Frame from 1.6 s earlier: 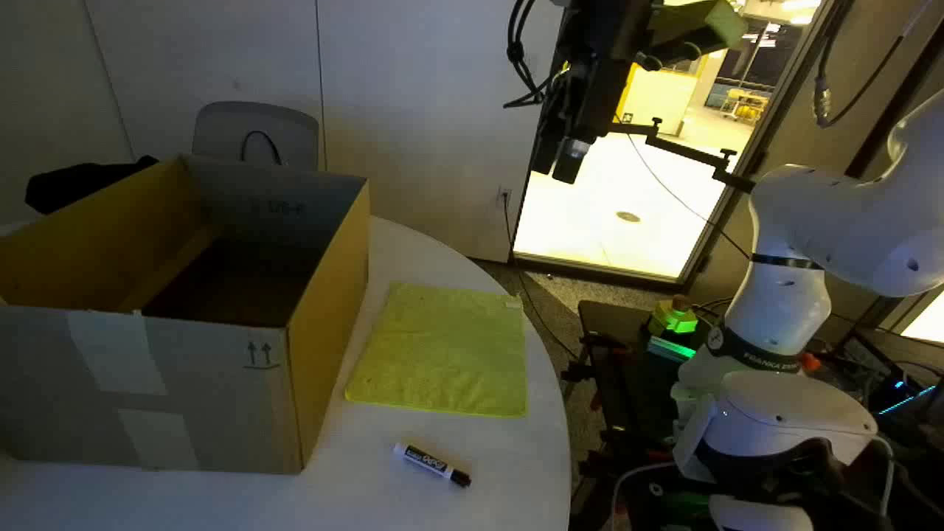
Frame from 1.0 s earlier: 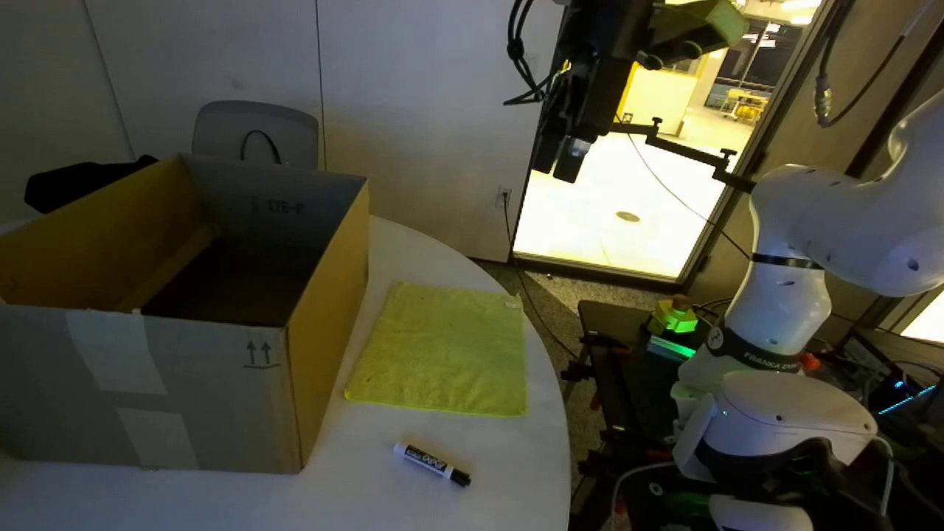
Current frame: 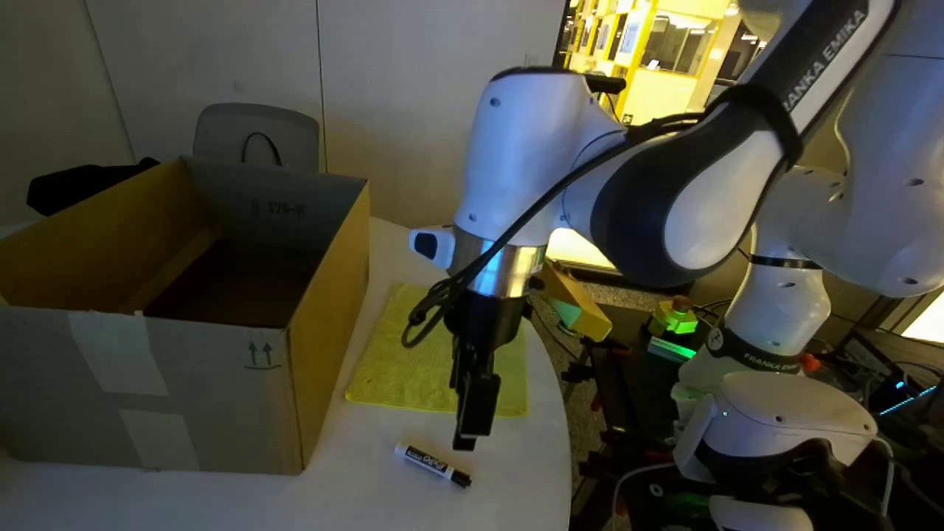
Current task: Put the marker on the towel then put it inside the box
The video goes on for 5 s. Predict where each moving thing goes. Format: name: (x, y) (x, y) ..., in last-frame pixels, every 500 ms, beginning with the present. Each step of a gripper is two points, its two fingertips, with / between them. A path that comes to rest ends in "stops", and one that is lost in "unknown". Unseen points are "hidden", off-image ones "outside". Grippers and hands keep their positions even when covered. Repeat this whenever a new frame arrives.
black and white marker: (432, 465) (432, 465) (432, 465) (433, 466) (435, 469) (429, 459) (417, 426) (423, 351) (443, 342) (451, 348) (451, 348)
gripper: (456, 386)/(461, 443) (457, 423)/(463, 482) (446, 446)/(451, 507) (434, 443)/(434, 502) (434, 458)/(435, 511) (435, 469)/(435, 486) (429, 436)/(429, 448) (433, 342)/(430, 350) (452, 337)/(449, 344) (463, 337)/(456, 357) (449, 323)/(437, 362)

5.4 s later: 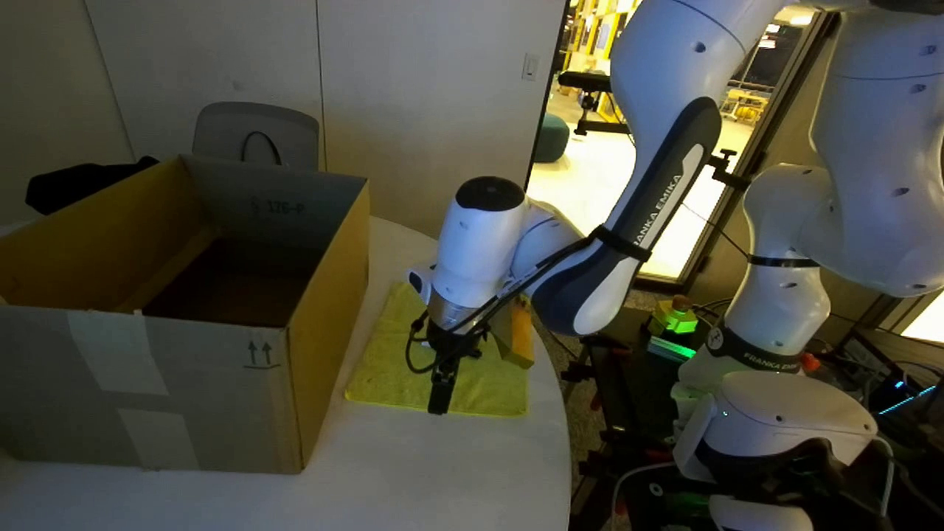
yellow towel: (444, 351) (444, 351) (444, 351) (443, 351) (443, 351) (450, 339) (459, 323) stops
gripper: (442, 363)/(435, 408) (446, 385)/(443, 428) (448, 387)/(448, 425) (446, 399)/(446, 419) (441, 386)/(441, 387) (449, 321)/(449, 323) (482, 282)/(481, 283) (492, 303)/(481, 316) (489, 304)/(471, 332) (486, 314)/(469, 342) (471, 317)/(456, 343)

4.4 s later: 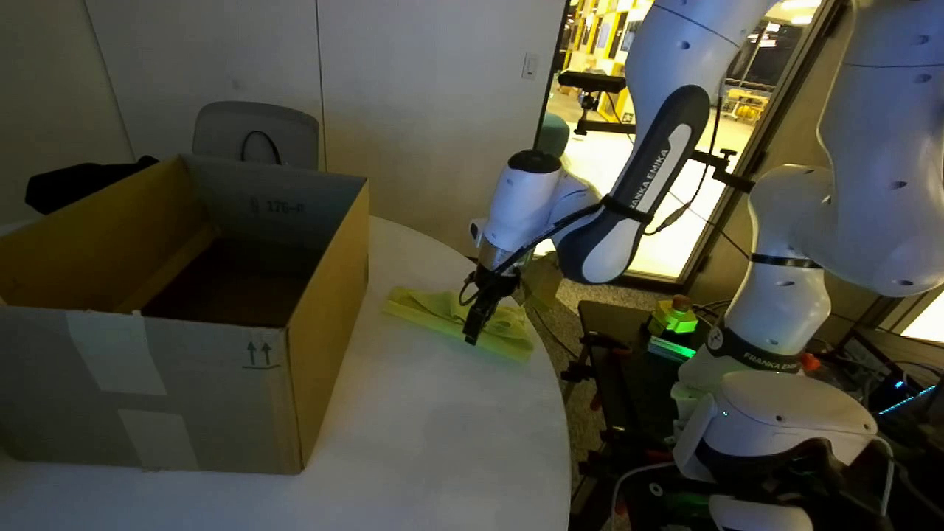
yellow towel: (462, 320) (462, 320) (462, 320) (462, 319) (467, 307) (471, 294) (469, 270) (408, 181) (304, 148) (265, 209) (226, 270)
gripper: (487, 313)/(471, 341) (473, 317)/(458, 343) (470, 321)/(455, 347) (468, 328)/(459, 346) (467, 342)/(466, 345) (478, 333)/(478, 333) (471, 265)/(471, 265) (415, 166)/(415, 166) (315, 144)/(314, 144) (251, 195)/(251, 196) (249, 247)/(239, 256)

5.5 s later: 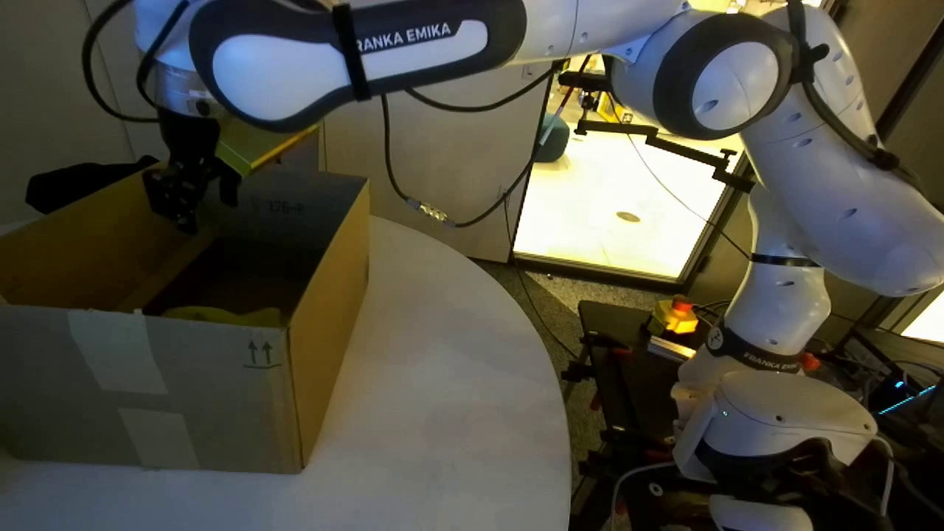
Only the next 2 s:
gripper: (229, 201)/(192, 227) (239, 98)/(186, 113) (339, 86)/(298, 95) (444, 114)/(421, 123) (536, 166)/(533, 185)

